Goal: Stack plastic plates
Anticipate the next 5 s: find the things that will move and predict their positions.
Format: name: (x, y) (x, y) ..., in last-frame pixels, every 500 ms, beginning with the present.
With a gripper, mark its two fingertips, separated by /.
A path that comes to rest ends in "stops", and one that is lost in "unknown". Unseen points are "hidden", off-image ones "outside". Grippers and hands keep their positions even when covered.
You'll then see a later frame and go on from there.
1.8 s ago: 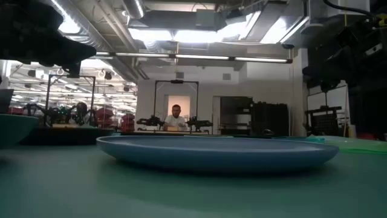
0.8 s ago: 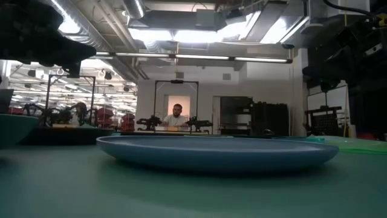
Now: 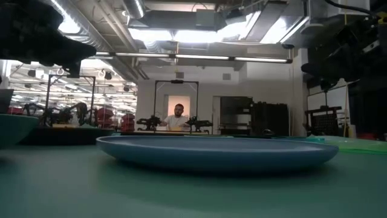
robot's left gripper: (95, 50)/(94, 50) (95, 27)/(95, 26) (100, 30)/(100, 30) (103, 36)/(102, 35) (103, 30)/(103, 29) (104, 37)/(102, 34) (103, 42)/(101, 38) (100, 40)/(96, 36) (102, 48)/(100, 44) stops
robot's right gripper: (301, 63)/(301, 63) (297, 58)/(297, 58) (290, 50)/(290, 50) (264, 55)/(264, 55) (238, 54)/(238, 54) (211, 56)/(211, 56) (164, 50)/(166, 63) (105, 55)/(116, 69) (54, 54)/(75, 75) (37, 87)/(64, 105) (16, 106)/(47, 123)

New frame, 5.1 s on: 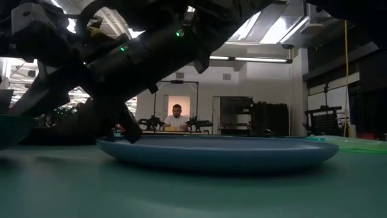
dark green plate: (12, 131) (22, 142) (25, 101) (39, 69) (76, 65) (130, 91) (202, 117) (221, 126) (222, 129) (223, 131) (223, 132)
robot's right gripper: (16, 111)/(47, 128) (34, 122)/(35, 122) (20, 104)/(20, 104) (47, 57)/(47, 58) (107, 59)/(107, 59) (184, 66)/(184, 66) (217, 86)/(217, 86) (233, 110)/(233, 110) (234, 111)/(237, 113) (258, 83)/(260, 88) (310, 64)/(308, 71)

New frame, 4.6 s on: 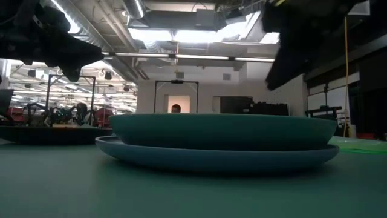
robot's left gripper: (103, 56)/(101, 52) (103, 56)/(100, 51) (102, 55)/(100, 51) (102, 55)/(100, 51) (103, 56)/(100, 52) (103, 56)/(100, 52) (103, 56)/(100, 52) (103, 56)/(100, 52) (103, 56)/(100, 52) (100, 53)/(97, 49) (105, 49)/(102, 44)
robot's right gripper: (267, 74)/(269, 80) (320, 62)/(317, 69) outside outside outside outside outside (265, 69)/(265, 69) (251, 110)/(251, 110) (248, 116)/(252, 118) (246, 72)/(250, 78)

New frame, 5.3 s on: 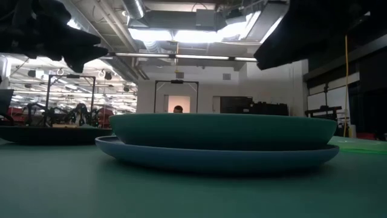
black plate: (53, 135) (53, 135) (53, 135) (53, 134) (59, 130) (87, 118) (131, 79) (175, 79) (195, 89) (206, 101) (216, 113)
robot's left gripper: (107, 51)/(101, 42) (114, 43)/(105, 33) (85, 94)/(75, 90) (61, 134)/(50, 136) (58, 143)/(52, 146) (70, 115)/(70, 115) (111, 59)/(111, 59) (146, 62)/(146, 62) (170, 87)/(167, 87) (171, 66)/(169, 66) (177, 76)/(166, 77)
robot's right gripper: (254, 51)/(257, 59) (256, 48)/(259, 57) (257, 51)/(260, 58) (258, 52)/(260, 58) (256, 51)/(259, 57) (255, 49)/(258, 56) (255, 49)/(258, 56) (255, 49)/(258, 56) (265, 45)/(267, 52) (296, 18)/(293, 27) (295, 15)/(292, 26)

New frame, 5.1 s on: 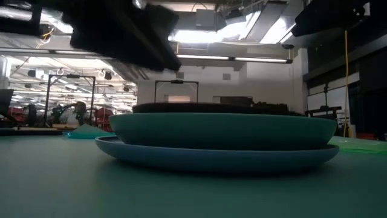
transparent lime green plate: (356, 146) (356, 146) (356, 146) (356, 146) (338, 139) (300, 122) (261, 101) (231, 74) (224, 92) hidden hidden
robot's left gripper: (176, 68)/(163, 69) (106, 32)/(88, 26) (99, 79)/(89, 76) (101, 83)/(92, 81) (109, 81)/(102, 80) (112, 82)/(106, 81) (112, 82)/(106, 81) (112, 82)/(106, 81) (112, 82)/(106, 81) (112, 82)/(106, 81) (110, 76)/(107, 78)
robot's right gripper: (295, 15)/(292, 26) (297, 45)/(298, 50) (332, 105)/(335, 104) (340, 144)/(347, 140) (337, 140)/(339, 138) (318, 125)/(319, 125) (254, 71)/(254, 71) (236, 31)/(236, 31) (239, 66)/(239, 66) (236, 74)/(233, 77) (247, 18)/(238, 33)

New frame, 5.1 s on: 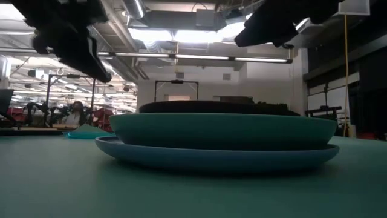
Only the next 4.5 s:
transparent turquoise plate: (97, 135) (97, 135) (97, 135) (97, 135) (96, 134) (100, 127) (115, 103) (138, 65) (169, 60) (206, 77)
robot's left gripper: (110, 79)/(108, 80) (101, 108)/(101, 111) (96, 127)/(98, 130) (95, 133)/(96, 136) (94, 136)/(94, 136) (97, 128)/(97, 128) (114, 95)/(114, 95) (127, 47)/(127, 47) (149, 35)/(149, 35) (178, 63)/(178, 63)
robot's right gripper: (246, 21)/(238, 35) (236, 33)/(233, 41) (235, 50)/(233, 55) (235, 50)/(233, 55) (234, 50)/(233, 55) (252, 54)/(247, 59) (296, 68)/(290, 71) (299, 72)/(295, 74) stops

